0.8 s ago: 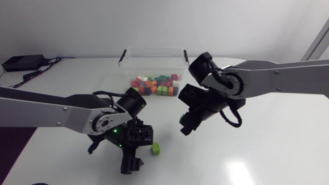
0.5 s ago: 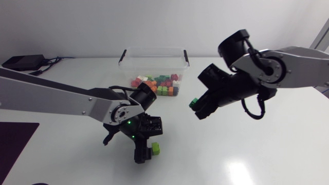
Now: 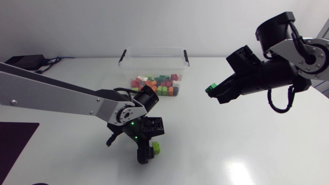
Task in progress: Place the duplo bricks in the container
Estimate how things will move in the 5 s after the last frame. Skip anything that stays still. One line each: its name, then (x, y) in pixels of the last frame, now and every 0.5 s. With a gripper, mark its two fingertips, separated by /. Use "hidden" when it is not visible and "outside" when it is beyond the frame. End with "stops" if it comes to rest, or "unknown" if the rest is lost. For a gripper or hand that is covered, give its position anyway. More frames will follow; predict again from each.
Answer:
dark green duplo brick: (211, 89) (212, 77) (195, 60) (180, 49) (165, 69) (155, 84) stops
lime green duplo brick: (156, 148) (156, 144) (149, 128) (141, 109) (138, 78) (139, 60) (147, 67) (155, 73) (157, 76) stops
robot's left gripper: (151, 139)/(152, 159) (154, 143)/(155, 154) (150, 134)/(151, 141) (139, 113)/(141, 120) (135, 76)/(140, 82) (139, 57)/(144, 61) (143, 49)/(148, 52) (140, 49)/(153, 57) (129, 47)/(145, 56) (99, 39)/(119, 49) (66, 47)/(91, 57)
robot's right gripper: (208, 98)/(212, 95) (207, 86)/(211, 84) (189, 66)/(193, 64) (176, 58)/(181, 56) (165, 56)/(173, 52) (165, 57)/(181, 51) (182, 64)/(200, 55) (203, 70)/(223, 59) (221, 64)/(245, 53) (235, 69)/(263, 58) (247, 75)/(279, 64)

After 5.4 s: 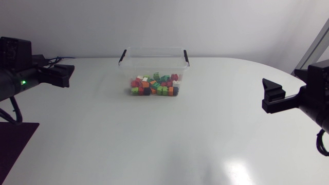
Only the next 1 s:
robot's left gripper: (50, 64)/(77, 71) (35, 77)/(64, 82) (31, 94)/(62, 97)
robot's right gripper: (257, 85)/(291, 75) (270, 93)/(307, 86) (267, 106)/(302, 101)

